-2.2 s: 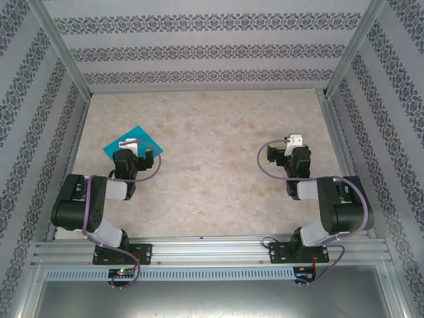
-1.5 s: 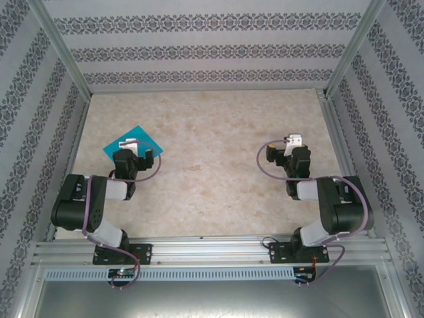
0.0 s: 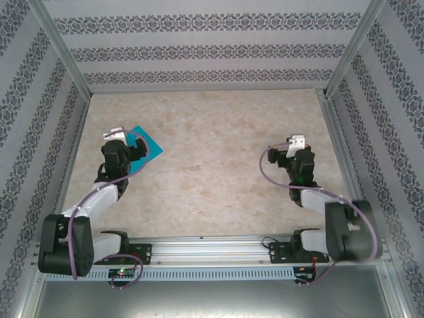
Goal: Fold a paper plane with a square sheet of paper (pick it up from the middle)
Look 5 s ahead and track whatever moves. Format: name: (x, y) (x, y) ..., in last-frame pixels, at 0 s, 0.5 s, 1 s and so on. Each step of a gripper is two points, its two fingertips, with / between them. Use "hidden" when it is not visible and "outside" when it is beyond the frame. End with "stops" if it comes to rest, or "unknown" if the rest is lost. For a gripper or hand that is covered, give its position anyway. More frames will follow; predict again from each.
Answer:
teal square sheet of paper: (133, 150) (138, 151) (144, 151) (149, 152) (193, 166) (193, 166) (194, 167) (213, 171) (226, 174) stops
robot's left gripper: (115, 144)/(139, 139) (137, 146)/(155, 135) (144, 146)/(162, 135) (160, 150)/(175, 140) (203, 167)/(220, 160) (156, 165)/(174, 154) (142, 173)/(162, 164) (154, 174)/(172, 168) (166, 173)/(184, 167) stops
robot's right gripper: (274, 145)/(297, 145) (268, 134)/(286, 143) (243, 154)/(261, 160) (244, 157)/(262, 165) (242, 165)/(259, 172) (210, 163)/(226, 166) (188, 161)/(203, 165) (214, 169)/(228, 174) (225, 173)/(240, 179) (219, 168)/(241, 168) (219, 174)/(241, 173)

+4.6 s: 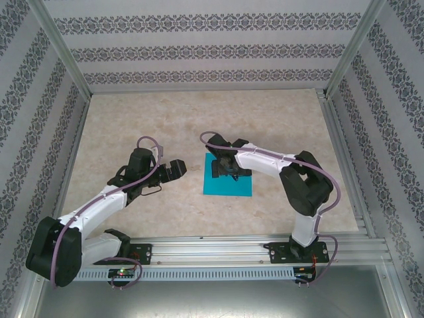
teal square sheet of paper: (228, 174) (226, 174) (225, 174) (224, 174) (224, 174) (224, 174) (219, 170) (208, 162) (203, 160) (209, 164) (213, 168)
robot's right gripper: (221, 172)/(243, 171) (218, 175)/(240, 174) (214, 177)/(235, 173) (212, 171)/(234, 169) (213, 175)/(235, 173) (214, 175)/(234, 174) (217, 172)/(226, 172) (207, 161)/(213, 163) (205, 160)/(211, 165) (212, 167)/(223, 171) (217, 166)/(227, 171)

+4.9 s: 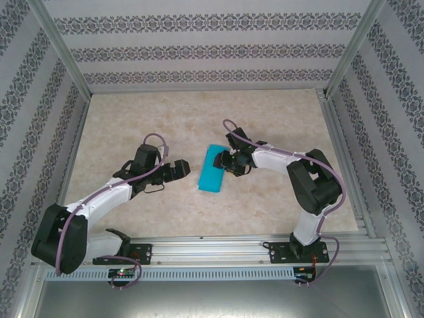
robot's left gripper: (171, 174)/(189, 169) (172, 176)/(189, 171) (173, 175)/(190, 170) (174, 174)/(191, 169) (174, 175)/(192, 169) (174, 175)/(192, 169) (175, 175)/(192, 170) (176, 176)/(192, 171) (190, 171)/(191, 170) (205, 169)/(205, 169) (205, 171)/(205, 171)

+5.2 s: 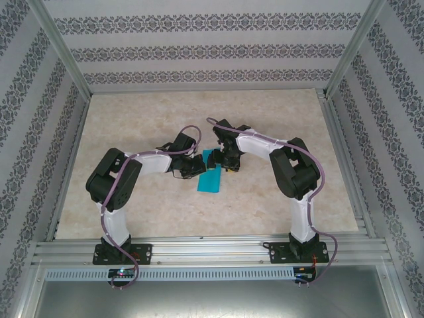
robot's right gripper: (213, 169)/(228, 171) (218, 160)/(232, 164) (211, 164)/(211, 164) (214, 167)/(214, 167) (219, 174)/(220, 174) (218, 169)/(218, 169) (217, 177)/(218, 178) (214, 179)/(215, 180) (216, 183)/(217, 183) (217, 188)/(218, 189) (216, 188)/(217, 188)

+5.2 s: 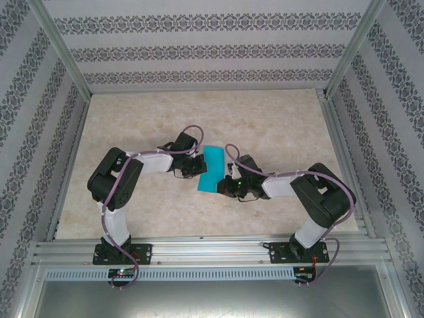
robot's right gripper: (217, 191)/(218, 191) (220, 188)/(221, 188) (219, 163)/(220, 163) (220, 167)/(221, 168) (220, 158)/(221, 158) (221, 162)/(222, 162) (220, 151)/(221, 151) (222, 154)/(223, 155) (222, 153)/(223, 154) (224, 146)/(225, 147) (221, 163)/(222, 163)

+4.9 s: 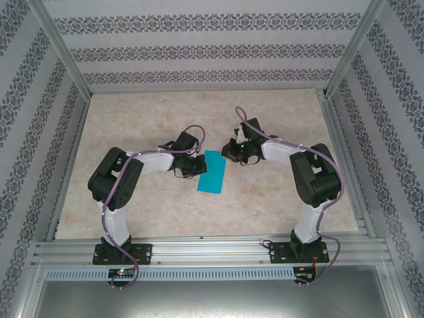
robot's left gripper: (205, 172)/(206, 172) (199, 170)/(204, 169) (195, 165)/(199, 164) (201, 169)/(205, 168) (205, 172)/(207, 171) stops
robot's right gripper: (222, 155)/(223, 156) (223, 169)/(224, 170) (218, 172)/(219, 173) (218, 174)/(219, 174) (218, 174)/(219, 175) (214, 171)/(216, 172) (216, 178)/(218, 178) (217, 181)/(219, 181) (217, 180)/(219, 181) (216, 189)/(218, 190) (215, 184)/(217, 185)

